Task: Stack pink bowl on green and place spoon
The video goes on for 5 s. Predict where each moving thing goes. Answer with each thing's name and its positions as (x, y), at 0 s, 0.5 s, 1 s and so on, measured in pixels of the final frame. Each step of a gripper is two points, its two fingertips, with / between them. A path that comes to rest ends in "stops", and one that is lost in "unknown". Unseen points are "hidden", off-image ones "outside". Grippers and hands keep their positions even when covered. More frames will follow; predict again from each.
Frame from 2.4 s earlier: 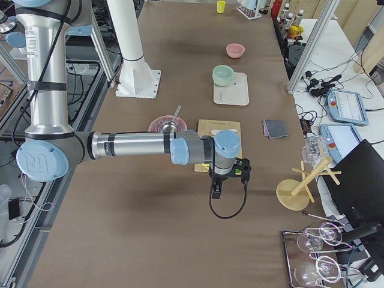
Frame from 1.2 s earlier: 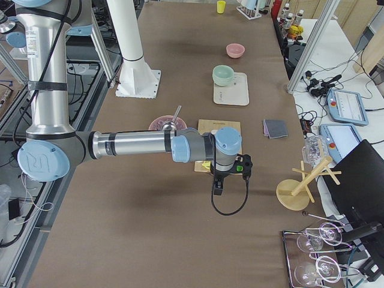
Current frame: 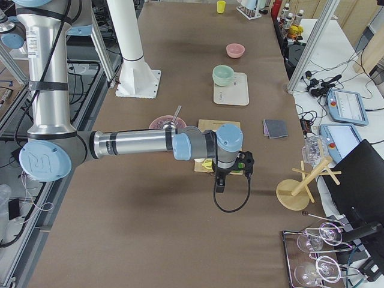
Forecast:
left gripper: (220, 192)/(220, 188) (221, 192)/(221, 188) (222, 192)/(222, 187) (223, 191)/(223, 187) (223, 191)/(223, 187) (222, 192)/(223, 188) (222, 192)/(223, 188) (222, 192)/(223, 188) (222, 191)/(223, 187) (223, 190)/(224, 186) (227, 183)/(227, 179)
right gripper: outside outside outside outside outside outside outside (234, 27)/(235, 25) (235, 36)/(235, 34) (236, 46)/(236, 43) (237, 41)/(237, 39)

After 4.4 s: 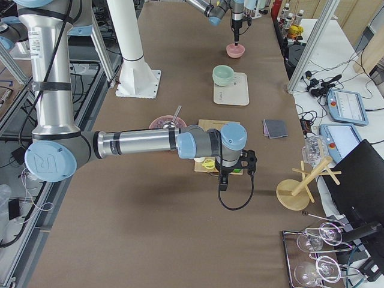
small pink bowl: (235, 50) (237, 46) (238, 42) (239, 37) (242, 30) (243, 29) (244, 29) (244, 29) (244, 29) (243, 33) (239, 42)
white spoon: hidden hidden hidden hidden (223, 132) (223, 132) (223, 132) (222, 132) (222, 133) (225, 131) (232, 126)
left gripper: (223, 191)/(223, 187) (226, 184)/(226, 180) (230, 177)/(230, 173) (234, 165)/(234, 160) (242, 134)/(243, 130) (240, 132)/(242, 129) (236, 135)/(238, 132) (233, 135)/(235, 132) (230, 135)/(232, 132) (232, 132)/(233, 130) (241, 127)/(242, 125)
right gripper: (236, 46)/(236, 44) (237, 42)/(237, 40) (237, 38)/(238, 36) (238, 33)/(239, 31) (240, 27)/(240, 24) (241, 26)/(241, 23) (242, 26)/(242, 23) (242, 26)/(242, 23) (242, 26)/(242, 23) (240, 29)/(241, 27) (237, 38)/(237, 36)

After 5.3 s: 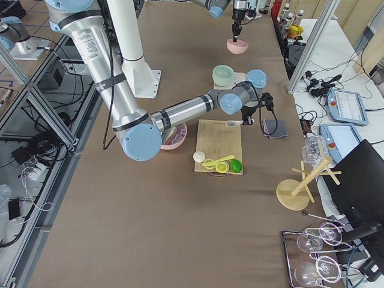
small pink bowl: (238, 46) (228, 60) (226, 64) (224, 67) hidden hidden hidden (224, 70) stops
white spoon: (236, 123) (239, 121) (240, 122) (240, 122) (238, 110) (237, 97) (235, 85) (227, 71) (225, 66) (224, 63) hidden
left gripper: (246, 124)/(247, 122) (250, 123)/(250, 120) (250, 123)/(251, 121) (251, 124)/(251, 121) (249, 112)/(249, 109) (246, 99)/(247, 97) (244, 86)/(244, 84) (234, 72)/(234, 70) (231, 68)/(231, 65) (229, 65)/(230, 63) (232, 73)/(233, 71)
right gripper: (235, 42)/(235, 40) (226, 56)/(227, 53) (224, 60)/(225, 57) (223, 63)/(223, 60) (229, 52)/(228, 49) (235, 39)/(233, 37) (241, 27)/(238, 26) (238, 17)/(237, 14) (237, 15)/(236, 13) stops

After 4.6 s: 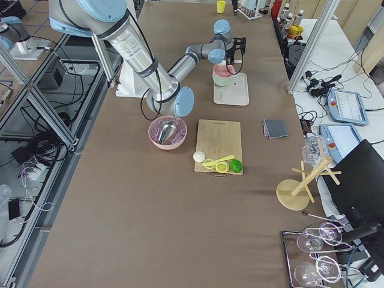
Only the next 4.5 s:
white spoon: (224, 63) hidden hidden hidden hidden (227, 73) stops
left gripper: (229, 65)/(230, 62) (233, 75)/(234, 72) (237, 85)/(238, 82) (239, 103)/(241, 100) (237, 149)/(238, 145) (235, 195)/(236, 190) (225, 214)/(226, 209) (220, 215)/(221, 211) (220, 212)/(220, 207) (219, 208)/(220, 204)
right gripper: (236, 16)/(235, 13) (237, 13)/(236, 10) (238, 10)/(237, 7) (238, 7)/(238, 5) outside outside outside outside outside outside

